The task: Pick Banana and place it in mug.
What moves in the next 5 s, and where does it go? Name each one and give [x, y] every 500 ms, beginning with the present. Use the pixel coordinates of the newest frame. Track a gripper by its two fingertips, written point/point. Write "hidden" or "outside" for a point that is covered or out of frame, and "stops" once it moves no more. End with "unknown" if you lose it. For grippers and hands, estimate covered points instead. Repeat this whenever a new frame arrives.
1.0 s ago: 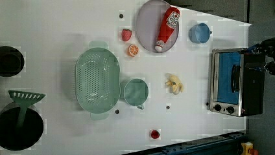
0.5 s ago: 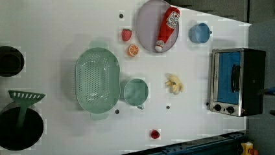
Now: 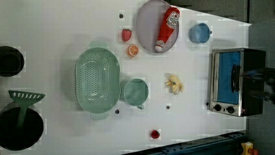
yellow peeled toy banana: [174, 84] [174, 84] [174, 84] [175, 85] [175, 85] [178, 85] [200, 88] [243, 86] [235, 94] [181, 98] [147, 101]
black robot gripper: [241, 75]/[249, 93] [191, 90]/[204, 98] [179, 85]/[189, 88] [170, 83]/[178, 84] [169, 81]/[174, 82] [175, 81]/[178, 81] [196, 83]/[199, 84] [238, 81]/[241, 82] [230, 87]/[233, 88] [177, 91]/[180, 93] [145, 94]/[148, 96]

